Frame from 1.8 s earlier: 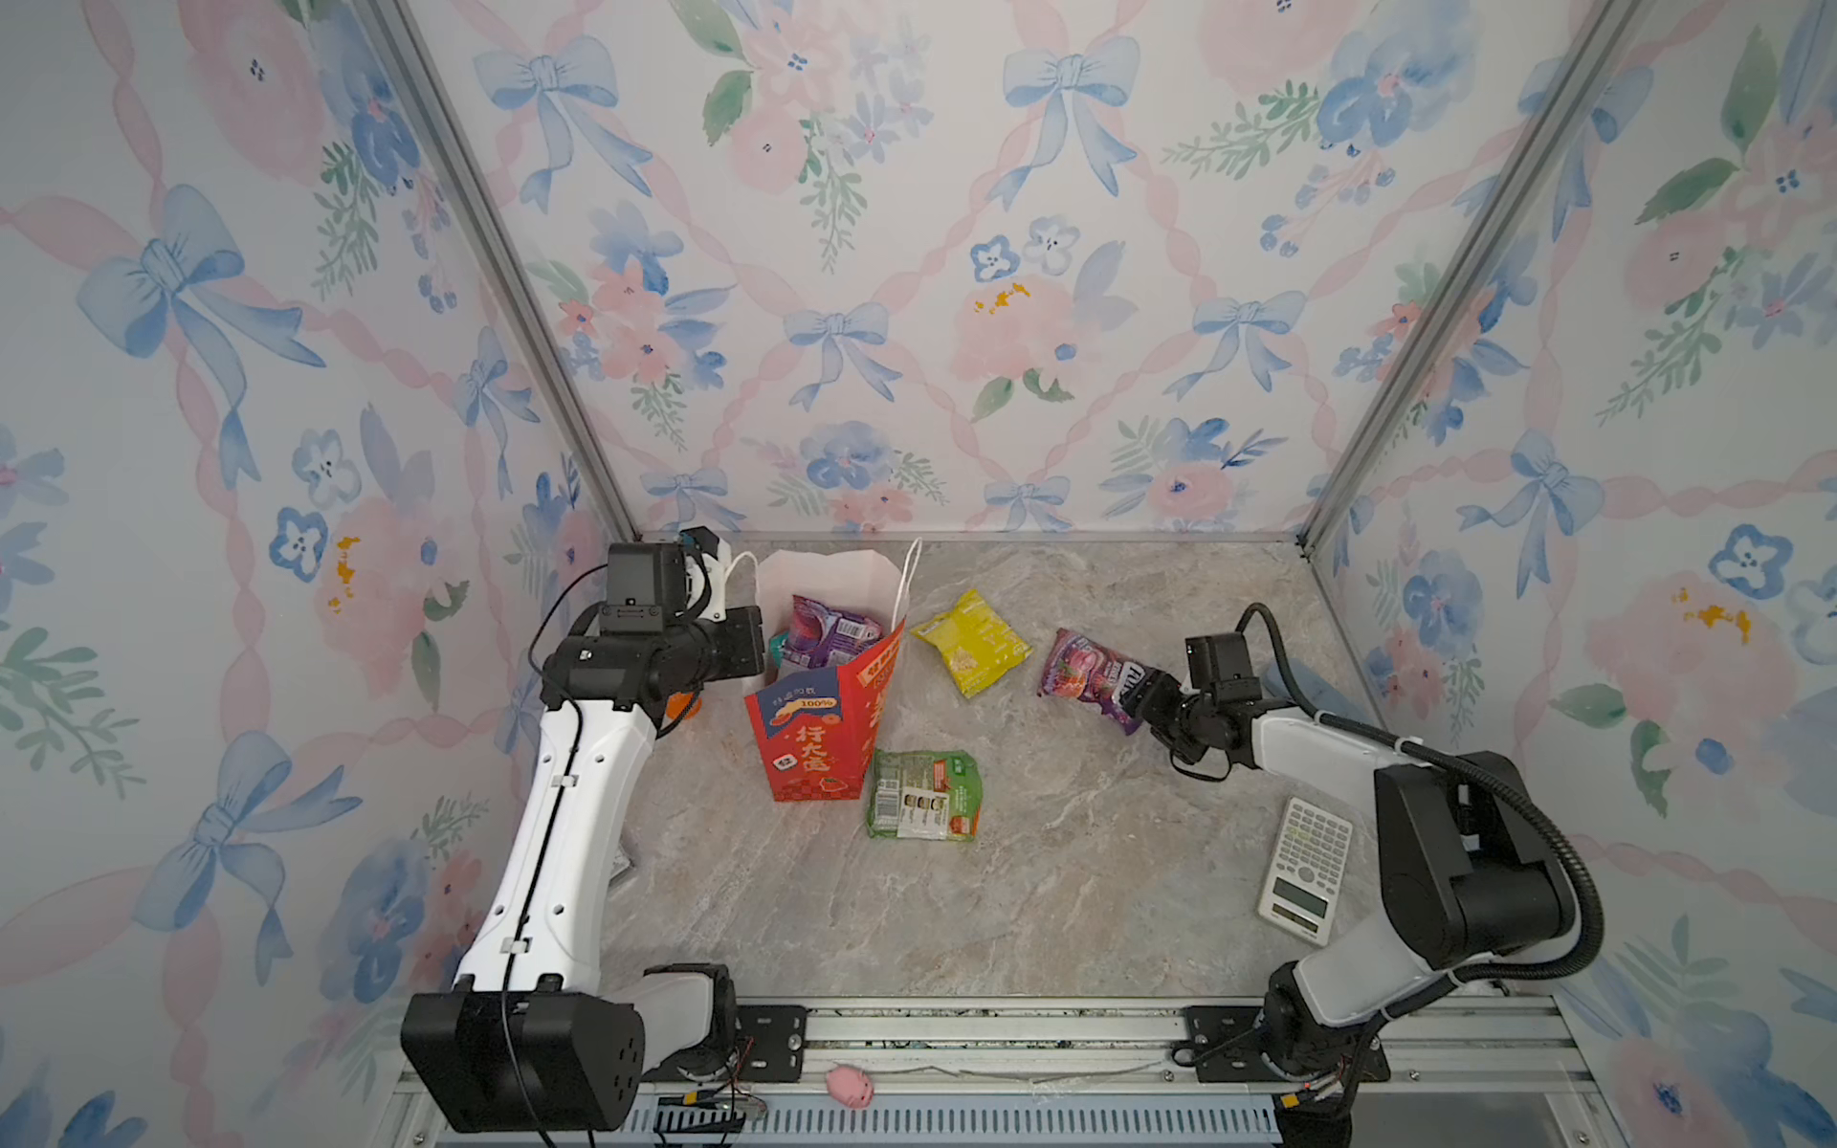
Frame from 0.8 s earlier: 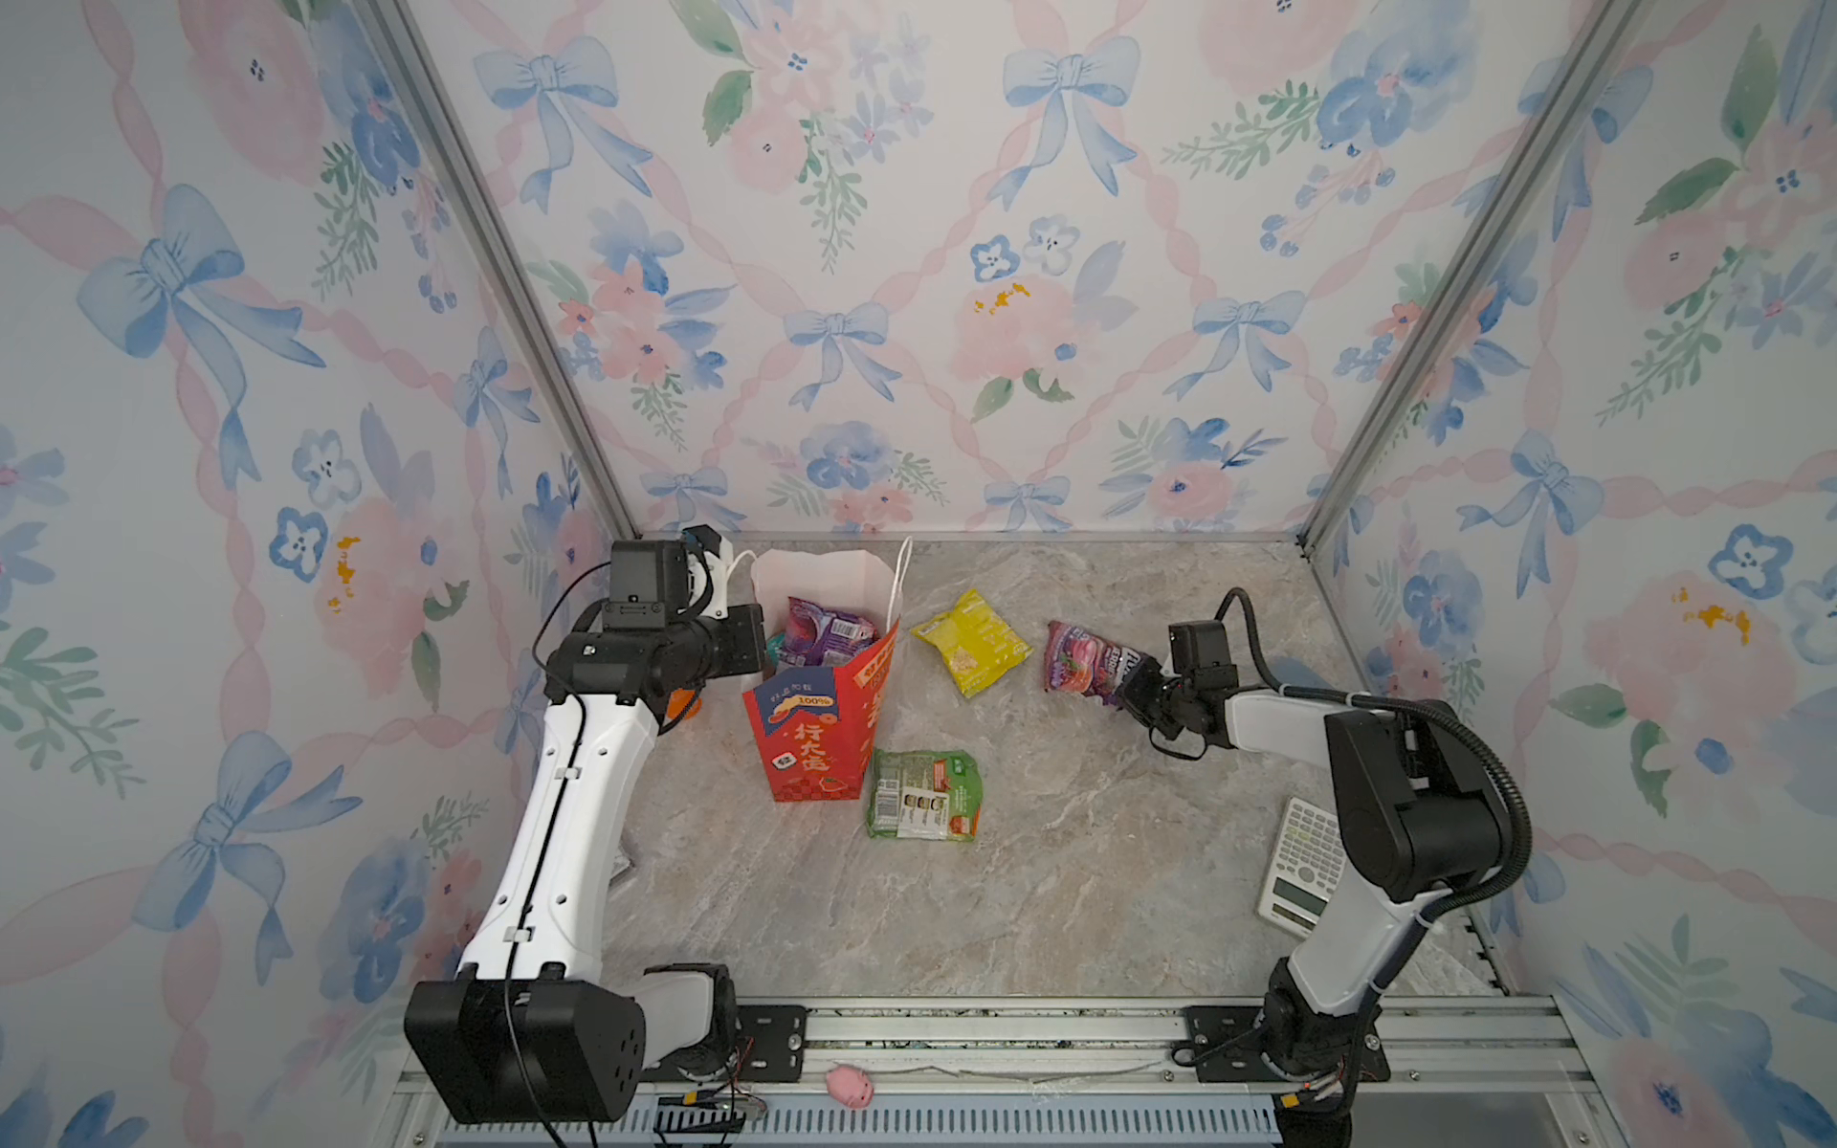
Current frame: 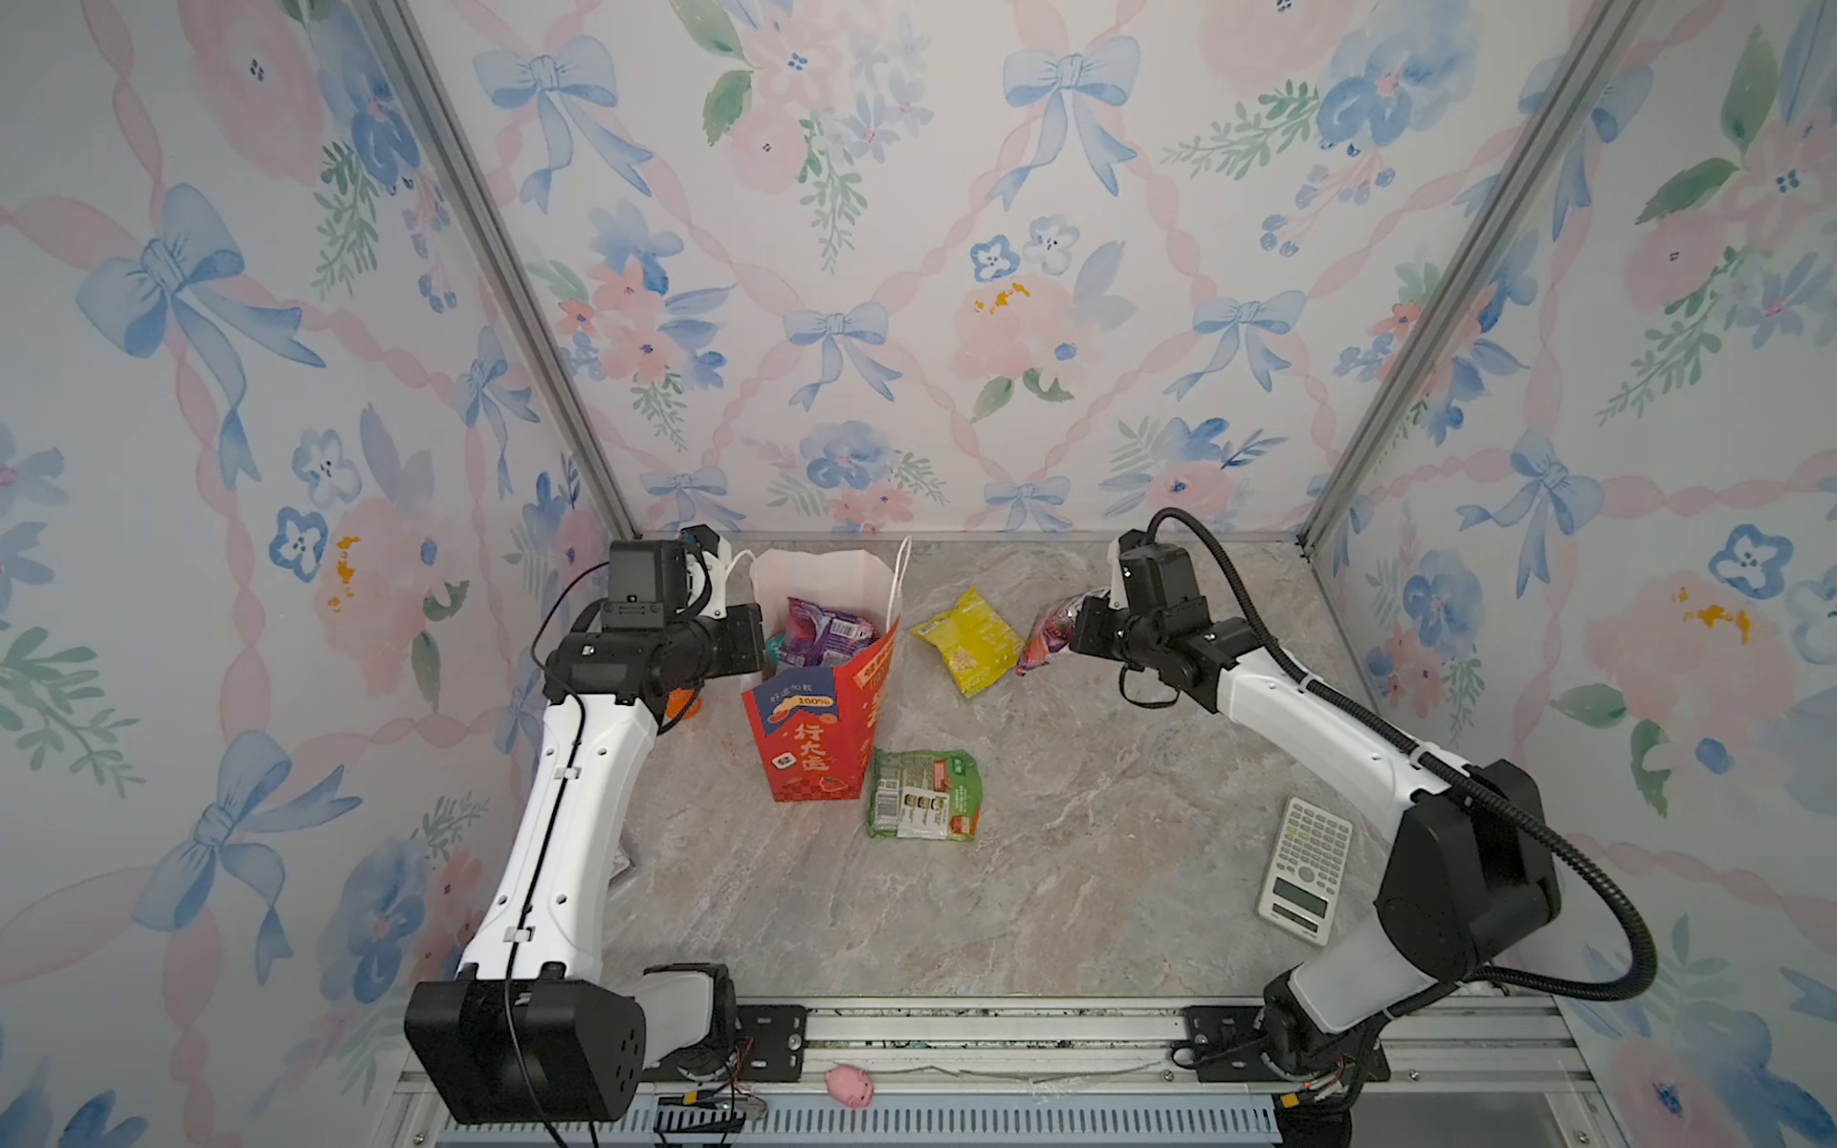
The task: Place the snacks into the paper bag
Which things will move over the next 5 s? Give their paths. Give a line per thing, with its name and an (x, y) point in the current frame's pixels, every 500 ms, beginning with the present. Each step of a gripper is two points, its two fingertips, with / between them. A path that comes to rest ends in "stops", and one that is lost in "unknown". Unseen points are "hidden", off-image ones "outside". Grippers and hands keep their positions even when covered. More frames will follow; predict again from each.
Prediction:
purple snack packet: (1056, 631) (1028, 560) (976, 451) (864, 453) (844, 516) (832, 580) (822, 604) (816, 625) stops
robot's right gripper: (1079, 622)/(1080, 622) (1041, 558)/(1043, 558) (984, 464)/(986, 463) (883, 457)/(885, 456) (848, 545)/(850, 544) (846, 580)/(848, 579) (826, 613)/(827, 612) (800, 624)/(837, 591) (803, 598)/(848, 561) (848, 623)/(895, 590) (999, 635)/(1060, 626)

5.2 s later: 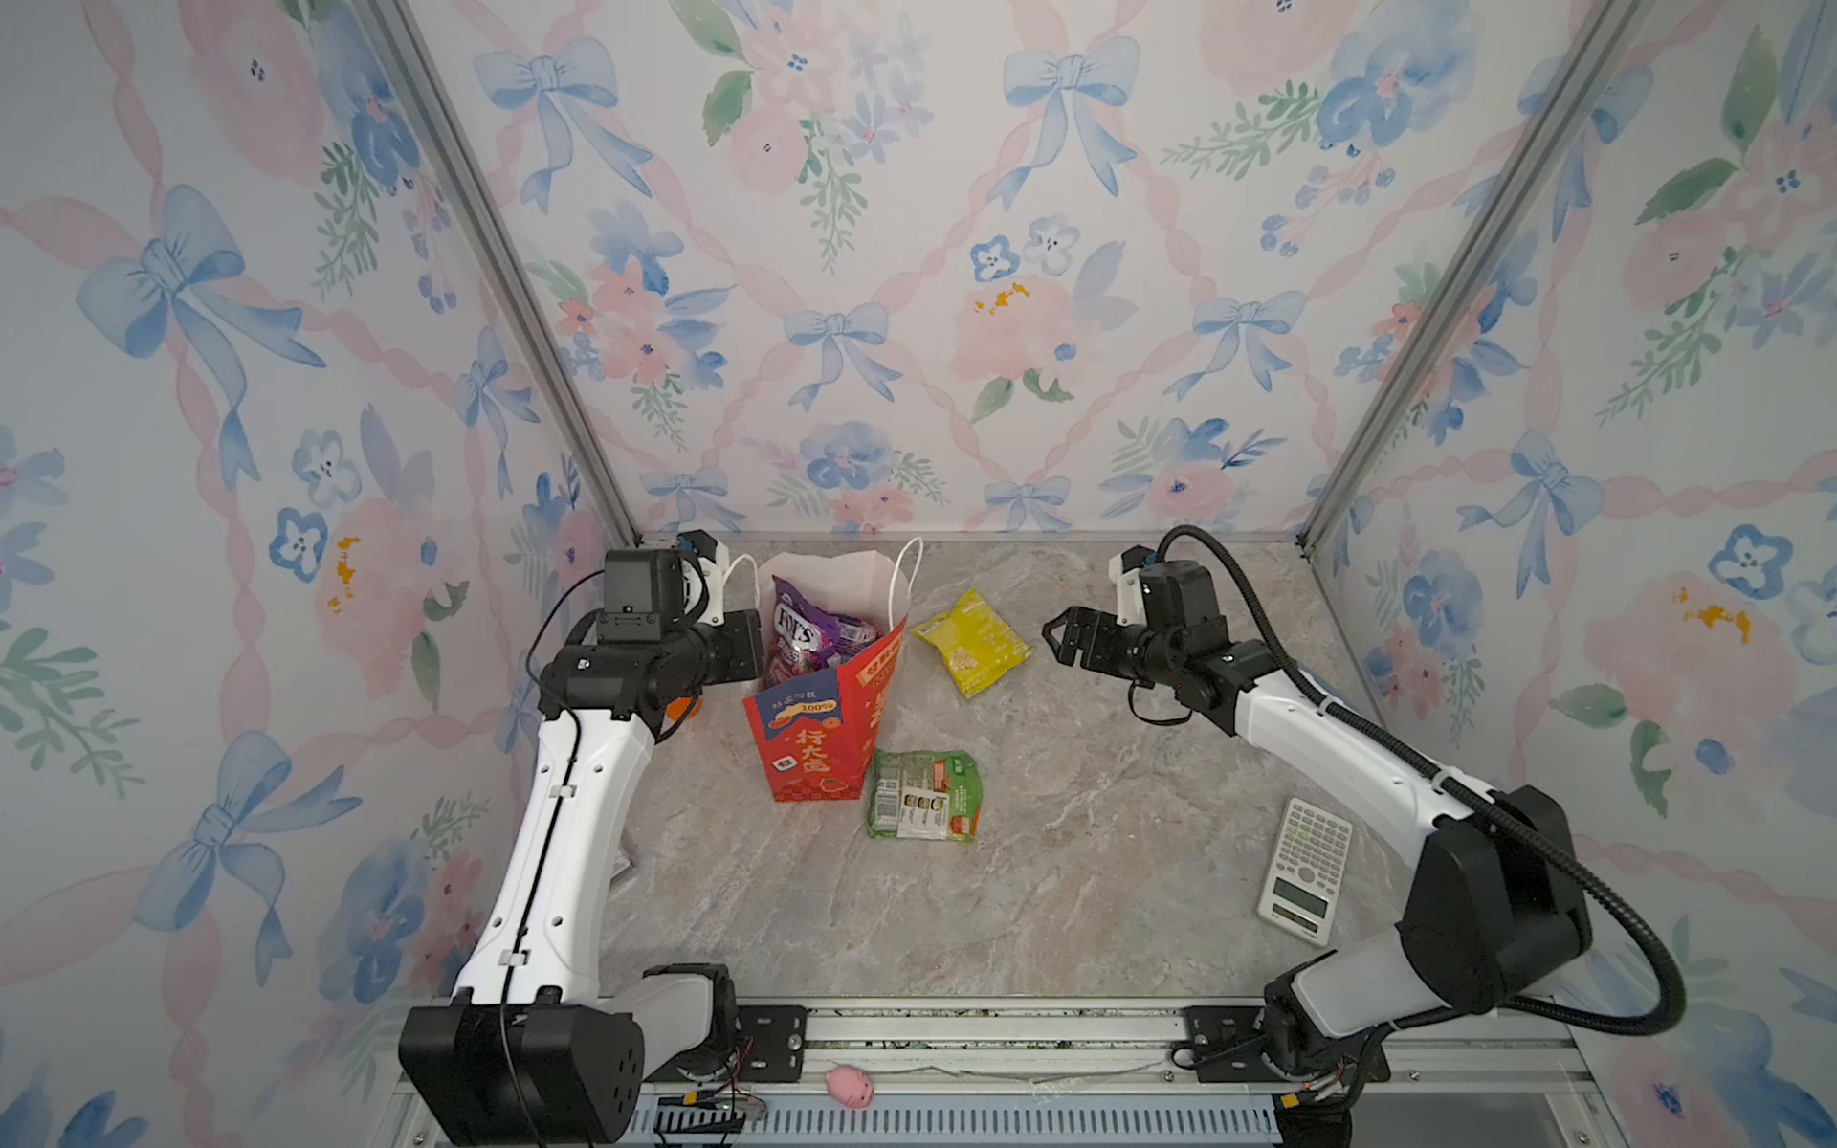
yellow snack packet: (973, 643) (972, 643) (971, 643) (970, 643) (953, 643) (963, 660) (982, 637) (987, 586) (951, 522) (891, 512) (821, 551)
robot's right gripper: (1043, 631)/(1096, 644) (1026, 655)/(1057, 672) (1014, 638)/(1041, 656) (1003, 633)/(1026, 650) (1006, 640)/(1007, 641) (1014, 640)/(1015, 641) (1021, 619)/(1022, 619) (994, 546)/(995, 546) (972, 490)/(974, 490) (902, 467)/(904, 466) (845, 509)/(846, 508)

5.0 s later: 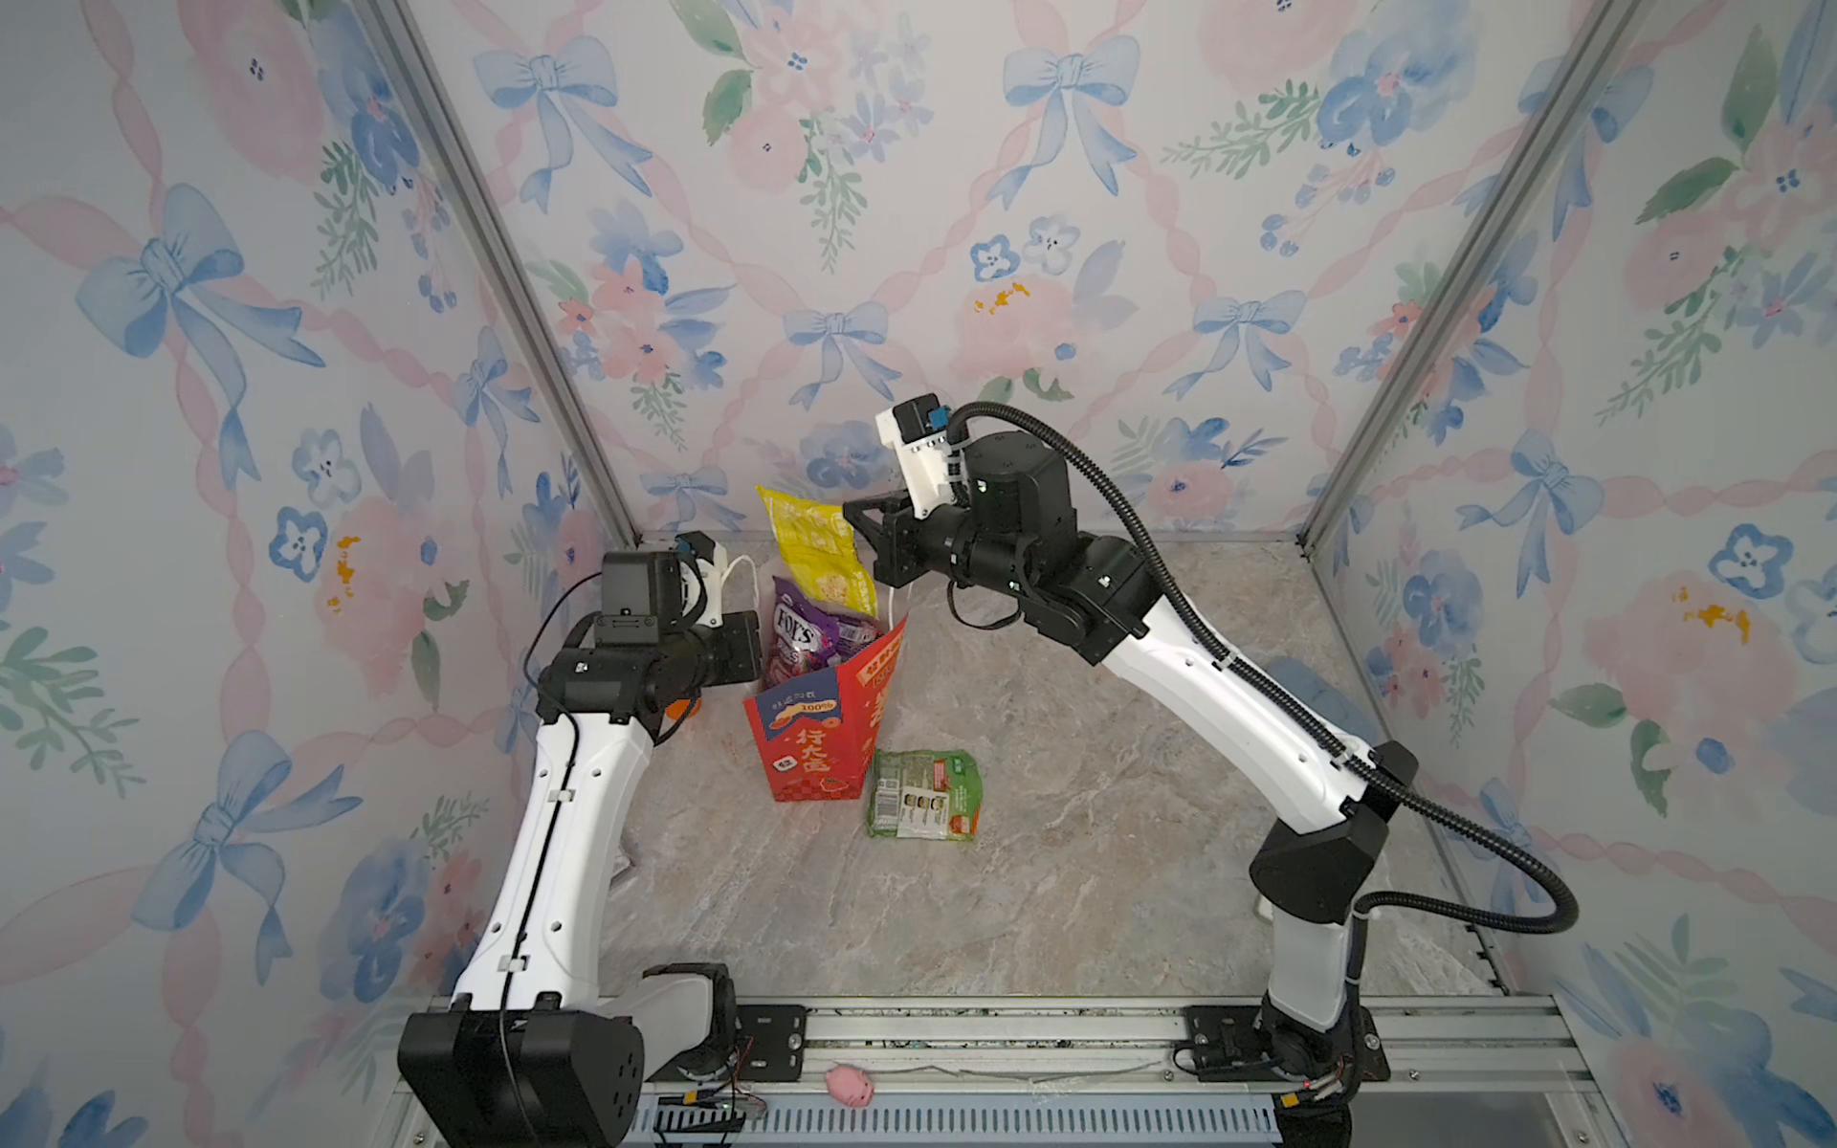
yellow snack packet: (821, 551) (816, 572) (810, 593) (804, 607) (802, 614) (806, 612) (801, 611) (798, 623) (801, 617) (821, 605) (829, 601)
robot's right gripper: (845, 509)/(846, 508) (852, 528)/(854, 527) (803, 571)/(805, 570) (780, 630)/(787, 624) (788, 624)/(819, 600) (814, 638)/(841, 615) (822, 618)/(829, 612) (816, 637)/(822, 632) (805, 637)/(831, 617) (845, 587)/(875, 566) (856, 588)/(877, 576)

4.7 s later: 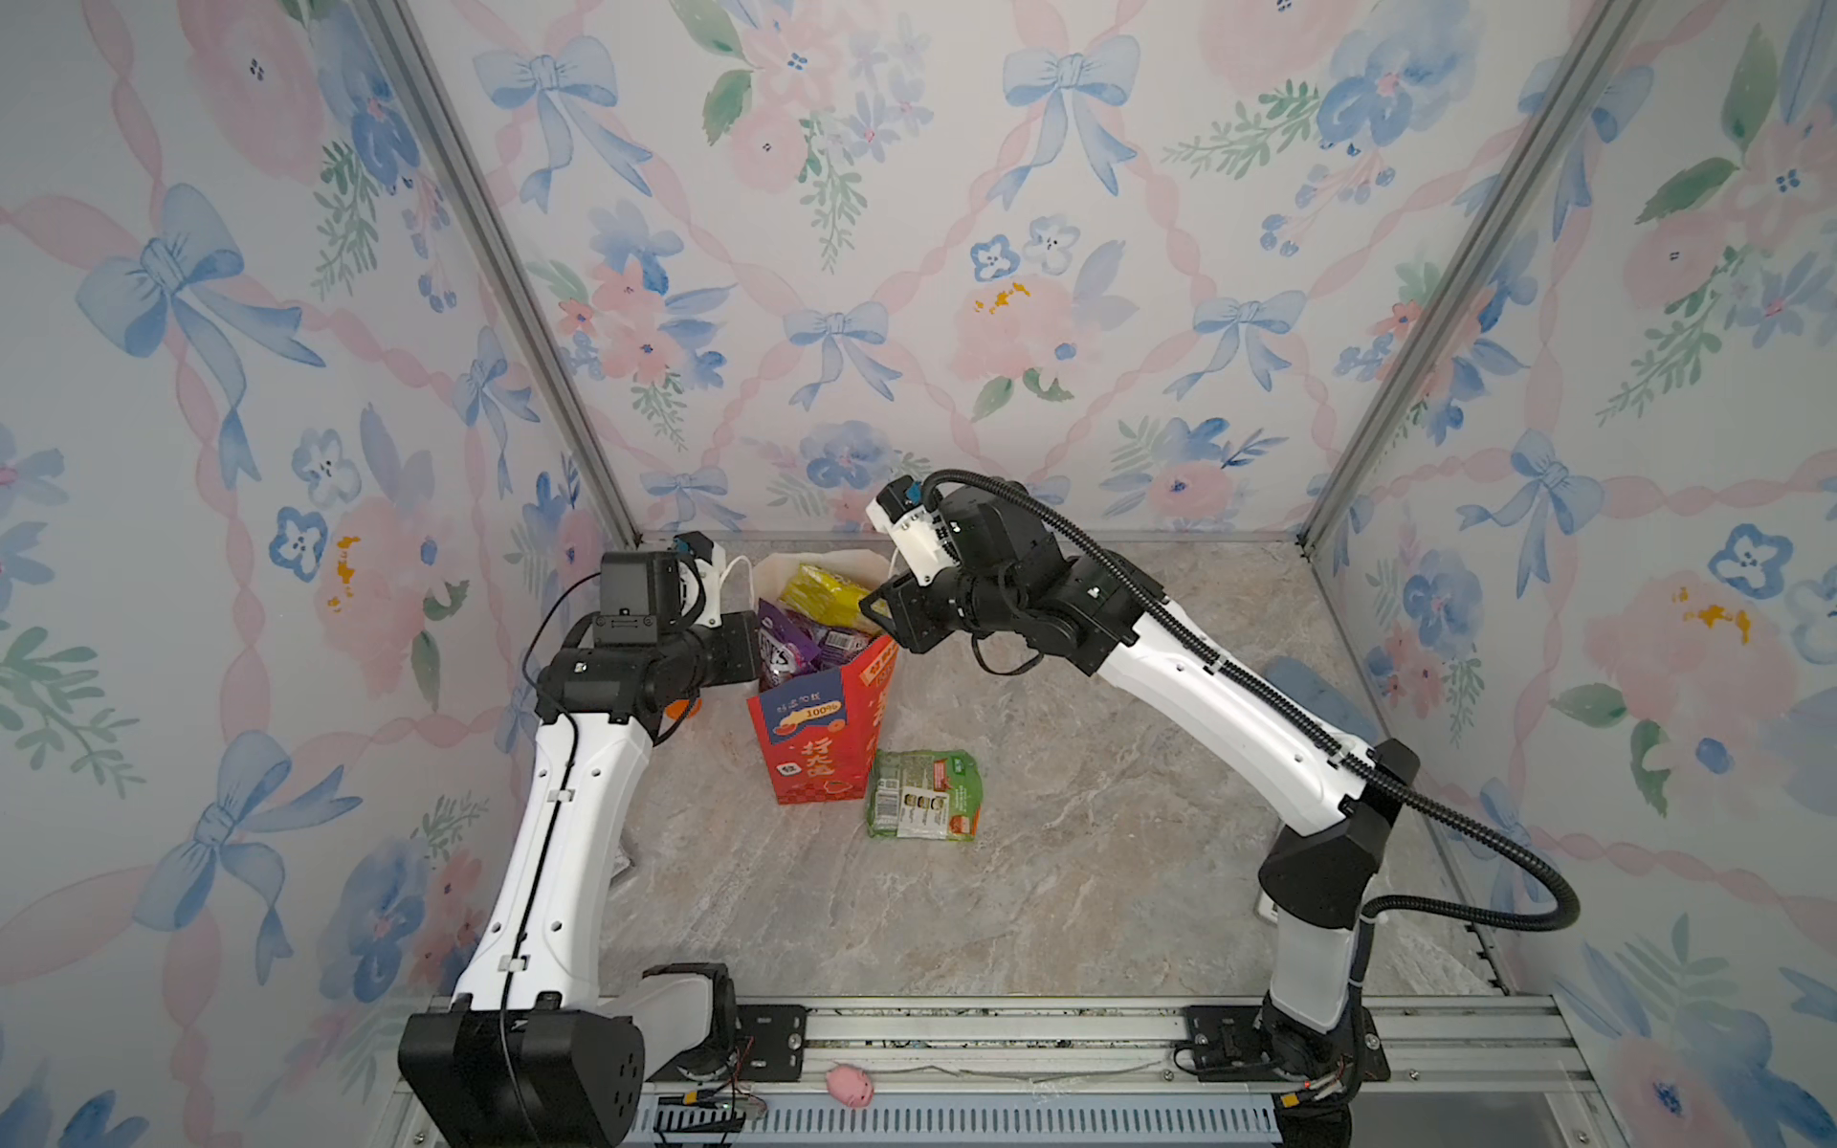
green snack packet: (924, 795) (924, 795) (924, 795) (924, 795) (924, 795) (924, 795) (924, 795) (924, 795) (929, 788) (960, 784) (974, 724)
robot's right gripper: (862, 605)/(887, 590) (835, 576)/(856, 563) (828, 596)/(844, 586) (818, 608)/(835, 598) (844, 599)/(888, 574) (926, 671)/(967, 653) (979, 797)/(1018, 790) (936, 793)/(978, 781) (942, 786)/(976, 773) (976, 771)/(978, 771) (1004, 712)/(1007, 711)

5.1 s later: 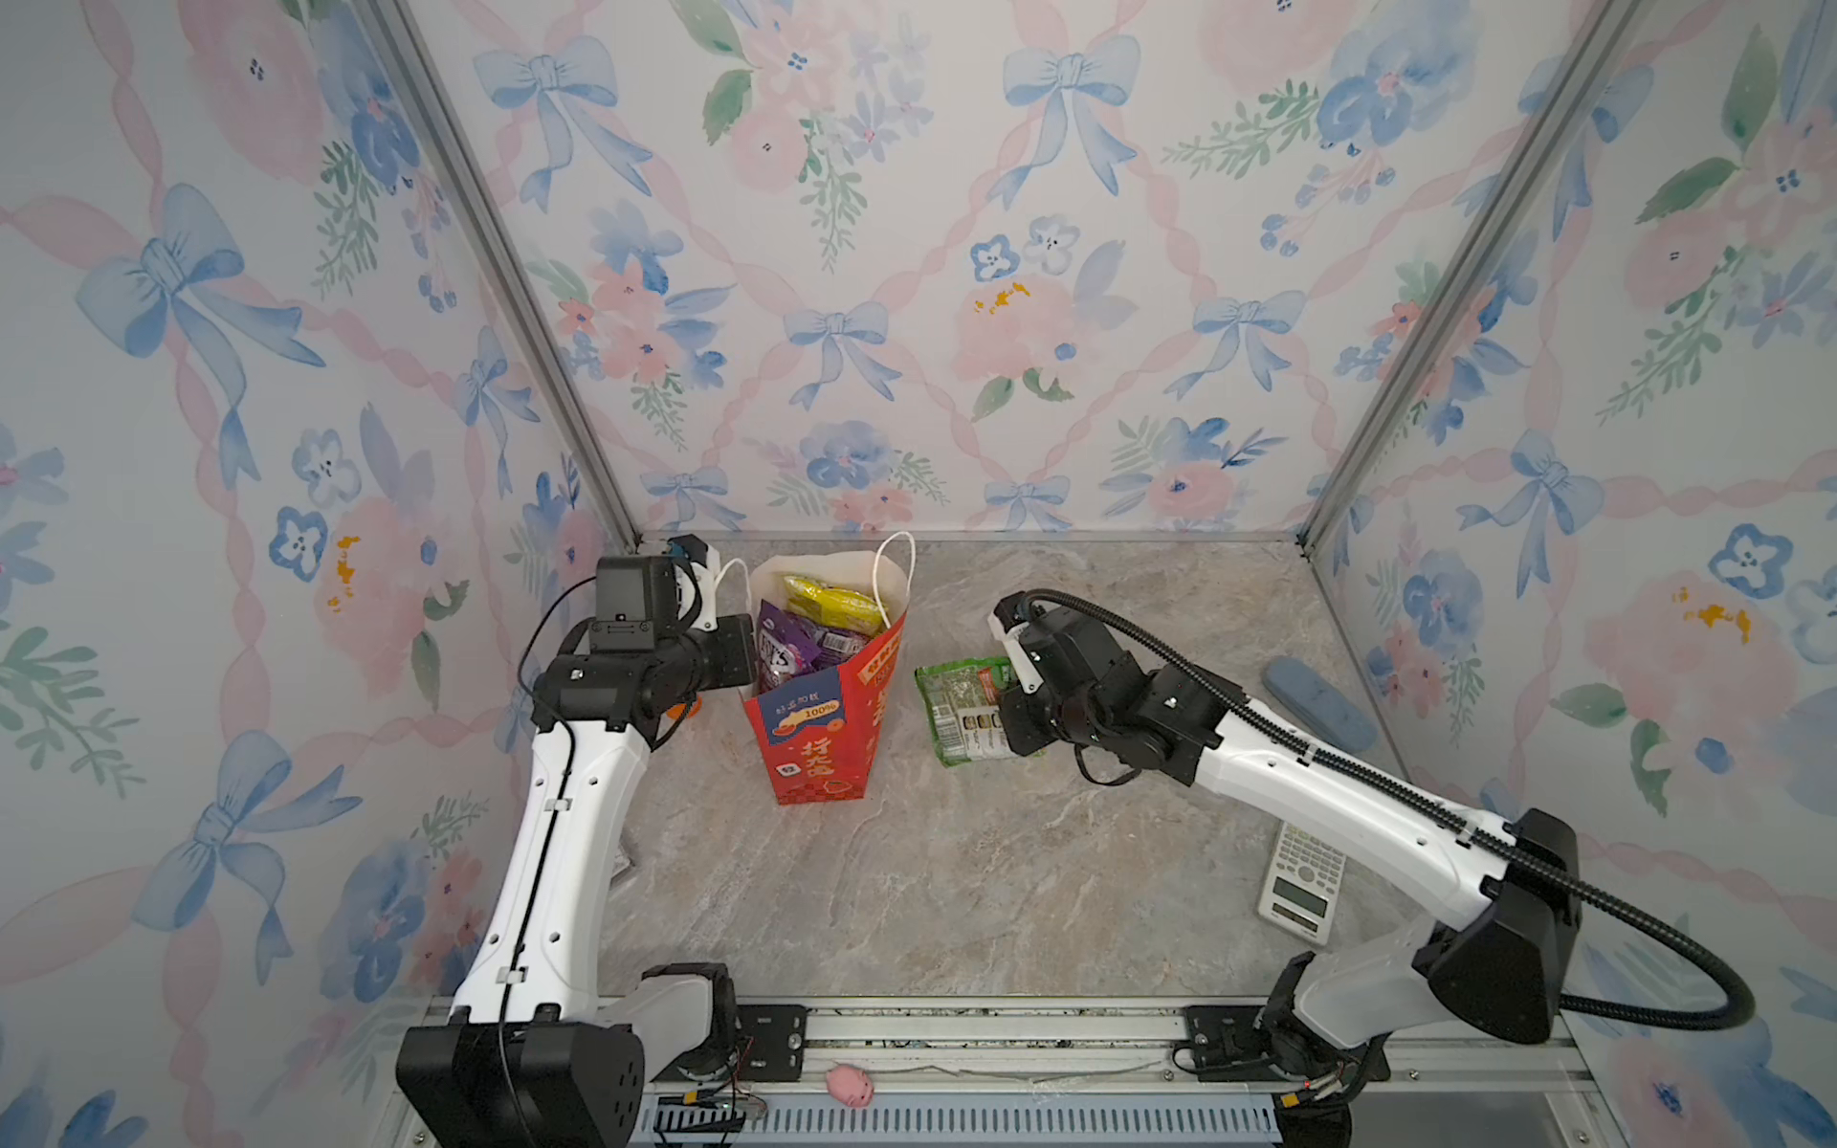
green snack packet: (976, 709) (911, 658) (846, 607) (807, 584) (806, 599) (804, 606) stops
robot's right gripper: (1003, 700)/(1005, 699) (947, 660)/(949, 658) (849, 572)/(852, 570) (858, 561)/(860, 559) (826, 592)/(831, 588) (815, 591)/(854, 561) (809, 580)/(837, 559) (793, 583)/(815, 570) (801, 593)/(823, 583) (793, 614)/(816, 603) (796, 554)/(840, 527)

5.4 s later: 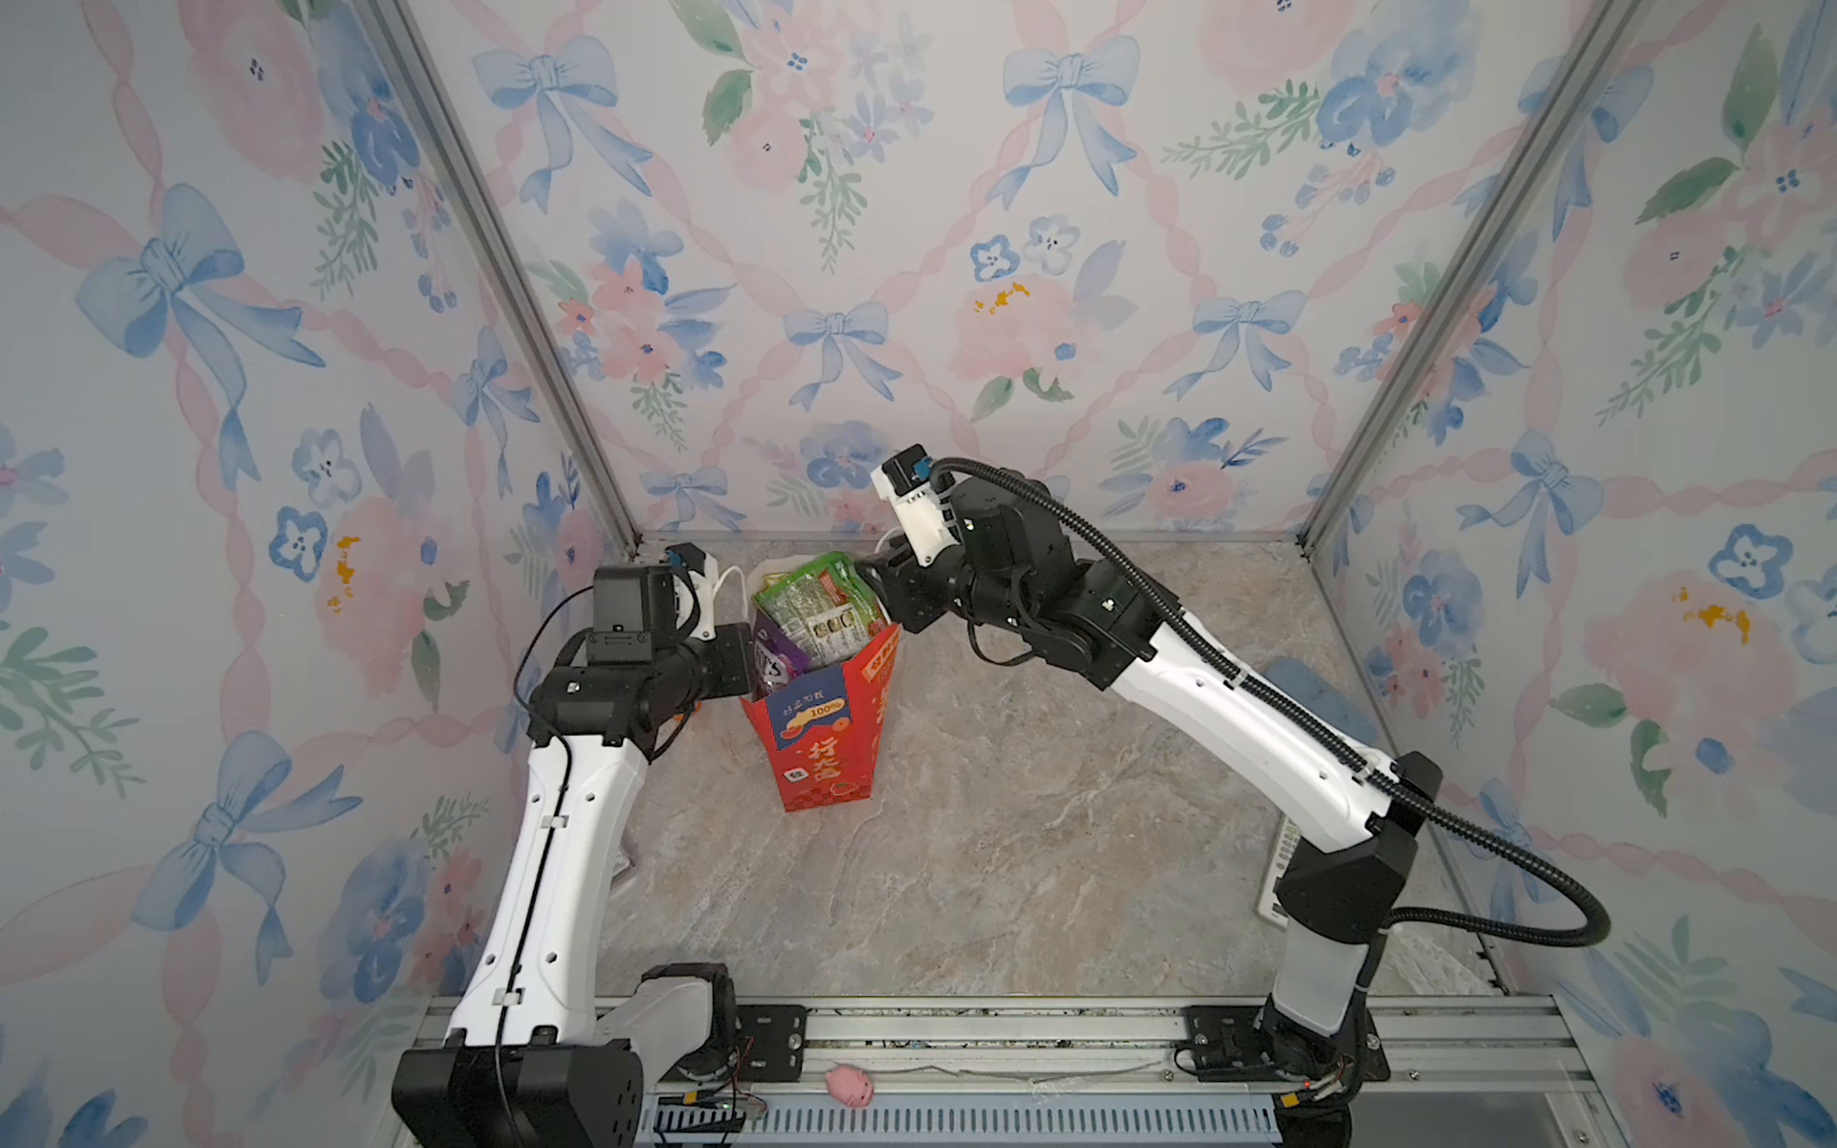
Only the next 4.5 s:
robot's left gripper: (749, 650)/(749, 650) (749, 650)/(749, 650) (749, 650)/(749, 650) (749, 651)/(749, 651) (749, 650)/(749, 650) (729, 647)/(769, 640) (682, 640)/(761, 626) (551, 697)/(639, 660) (595, 760)/(654, 705) (646, 729)/(715, 700)
robot's right gripper: (858, 564)/(893, 543) (823, 555)/(854, 538) (827, 579)/(851, 565) (822, 596)/(828, 592) (810, 599)/(851, 570) (819, 572)/(882, 526) (907, 571)/(973, 531) (1070, 611)/(1140, 597) (1167, 675)/(1239, 678) (1183, 711)/(1255, 712)

